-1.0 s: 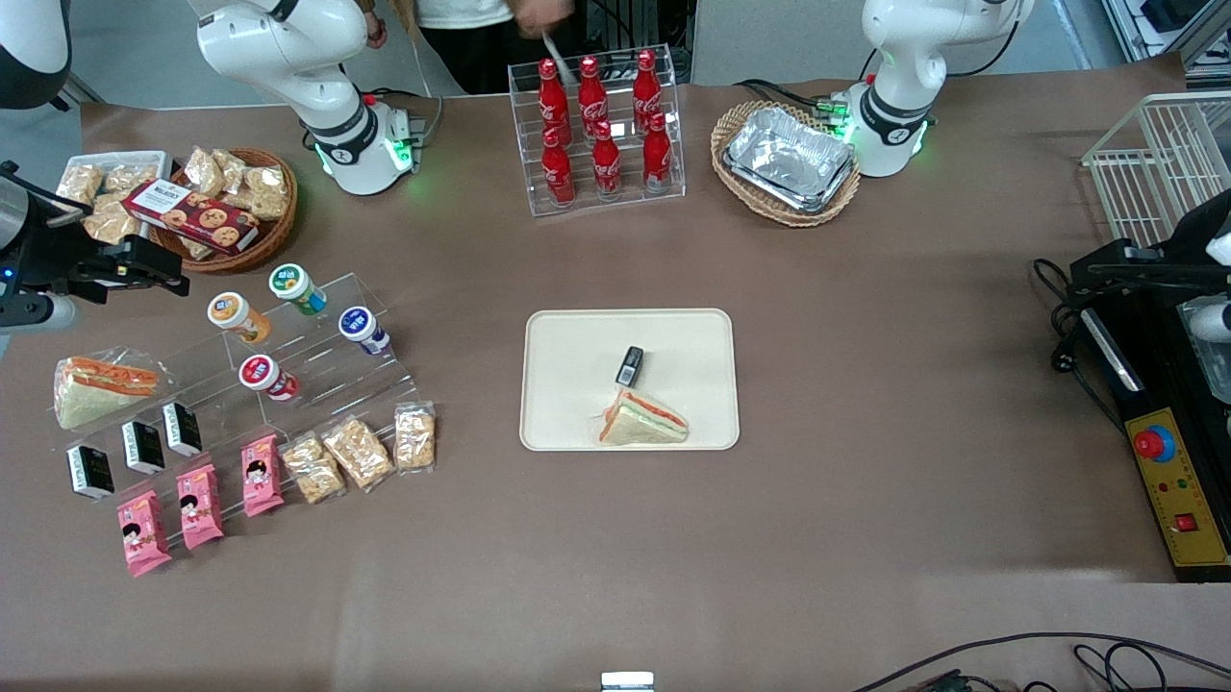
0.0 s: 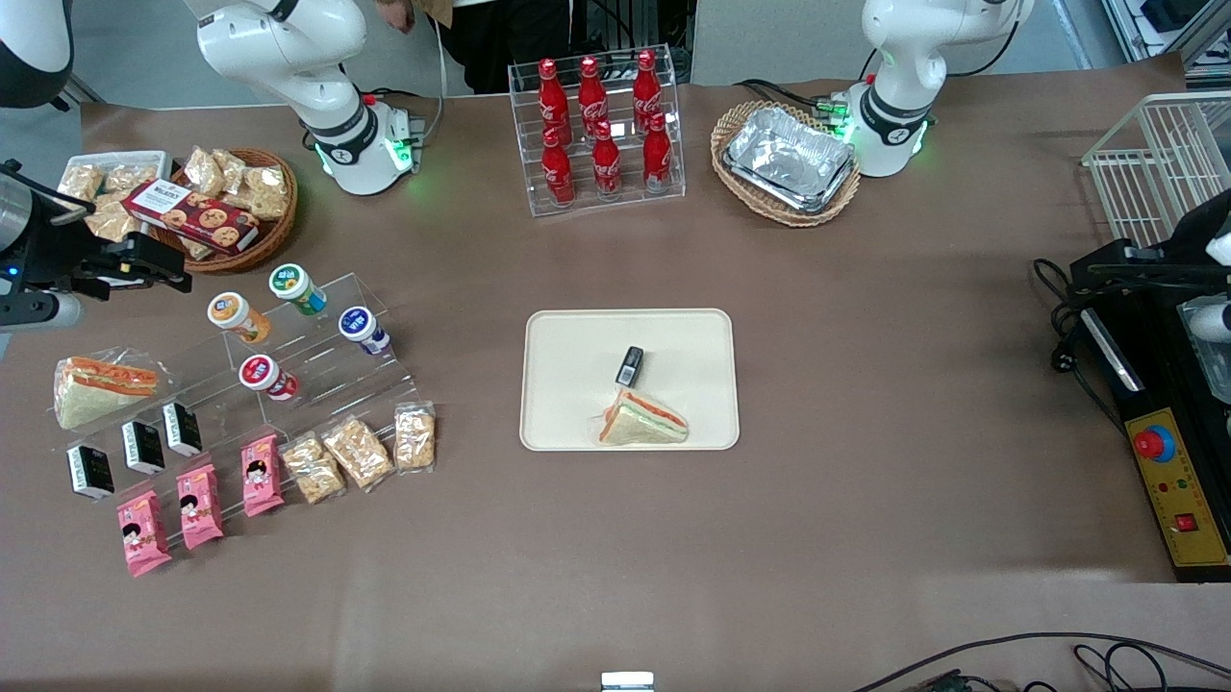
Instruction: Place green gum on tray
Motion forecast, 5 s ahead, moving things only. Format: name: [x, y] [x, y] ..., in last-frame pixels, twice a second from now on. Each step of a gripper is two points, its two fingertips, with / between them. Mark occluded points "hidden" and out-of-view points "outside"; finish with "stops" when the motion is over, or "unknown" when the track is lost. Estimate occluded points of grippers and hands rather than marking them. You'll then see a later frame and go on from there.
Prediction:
green gum bottle: [296, 288] [296, 288] [296, 288] [296, 288] [296, 288] [296, 288] [297, 289] [298, 291] [269, 285] [240, 279] [269, 261]
gripper: [115, 292]/[189, 284] [130, 274]/[201, 266] [178, 267]/[241, 257] [227, 286]/[285, 276] [256, 286]/[310, 277] [261, 285]/[315, 276] [273, 288]/[324, 279] [284, 289]/[317, 283] [250, 284]/[285, 277] [193, 271]/[234, 263] [230, 250]/[272, 241]

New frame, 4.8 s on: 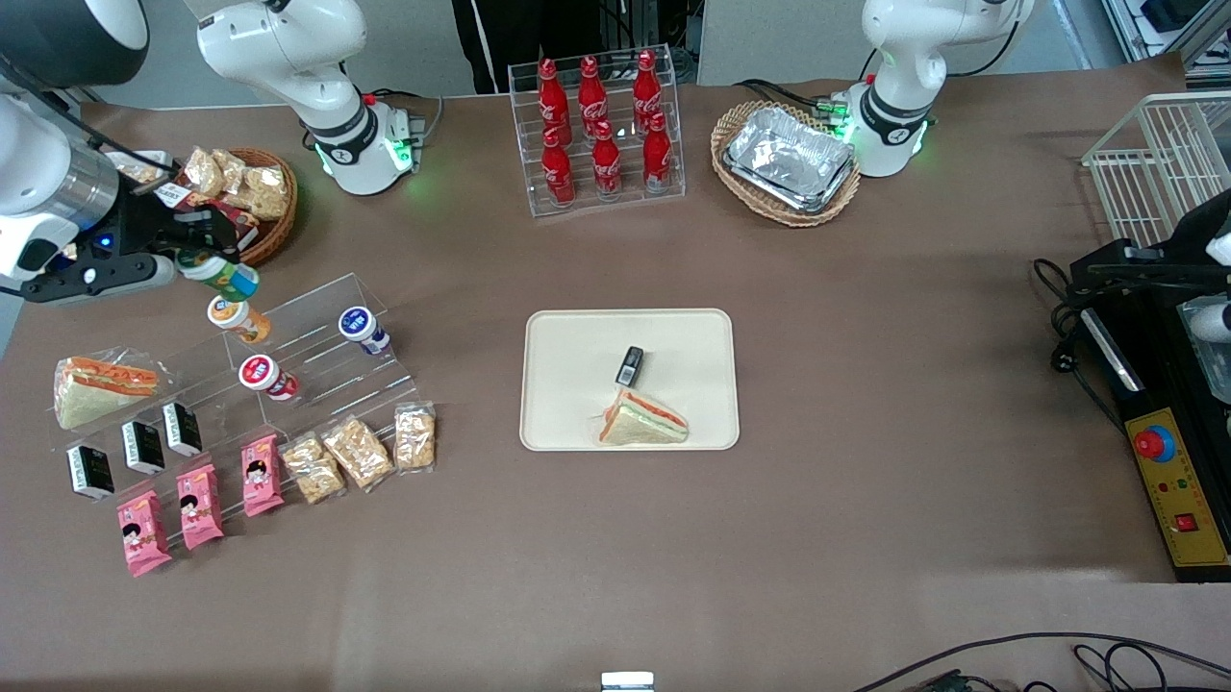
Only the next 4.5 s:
green gum bottle: [223, 275] [336, 243] [457, 271] [537, 311] [558, 327] stops
gripper: [196, 266]/[238, 256] [307, 227]/[350, 222] [433, 253]/[473, 251] [515, 295]/[550, 295] [541, 319]/[572, 319] [543, 328]/[572, 328] [538, 328]/[575, 330] [492, 337]/[544, 339] [381, 315]/[443, 314] [245, 284]/[313, 282]

